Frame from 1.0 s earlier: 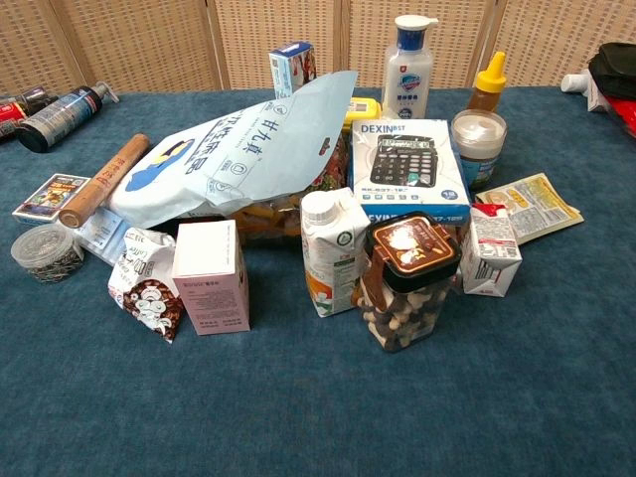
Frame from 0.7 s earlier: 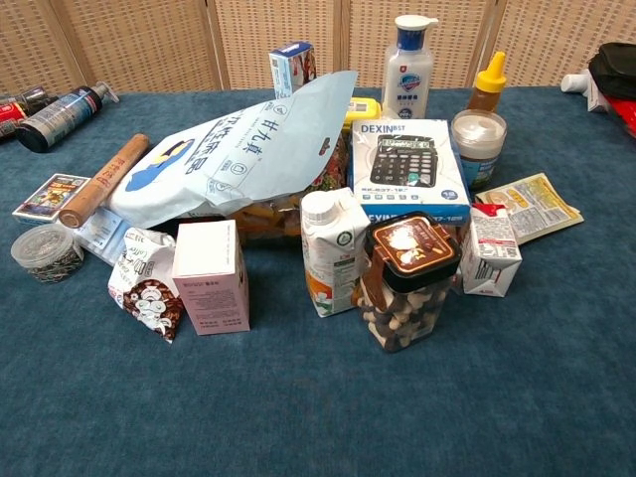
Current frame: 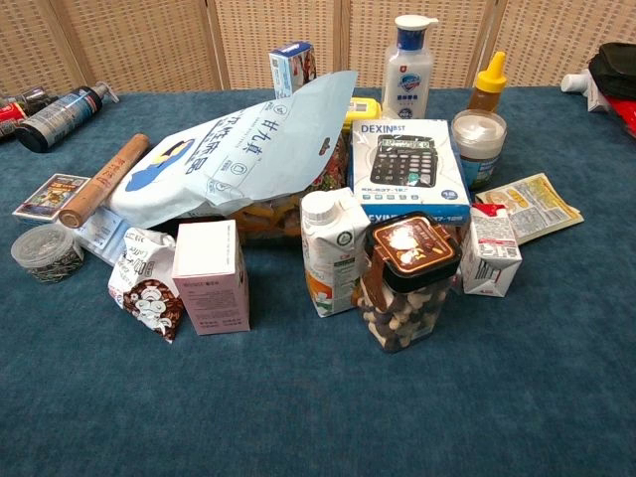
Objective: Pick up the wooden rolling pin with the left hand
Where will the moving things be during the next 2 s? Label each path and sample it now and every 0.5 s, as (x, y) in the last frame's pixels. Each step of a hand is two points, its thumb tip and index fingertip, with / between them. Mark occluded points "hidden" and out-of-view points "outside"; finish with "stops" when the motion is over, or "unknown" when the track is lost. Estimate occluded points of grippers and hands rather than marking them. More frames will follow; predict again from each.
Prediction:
wooden rolling pin: (104, 180) (104, 180) (104, 180) (72, 152) (38, 110)
left robot hand: outside (28, 213)/(101, 137) (60, 218)/(114, 185) (75, 191)/(79, 154) outside

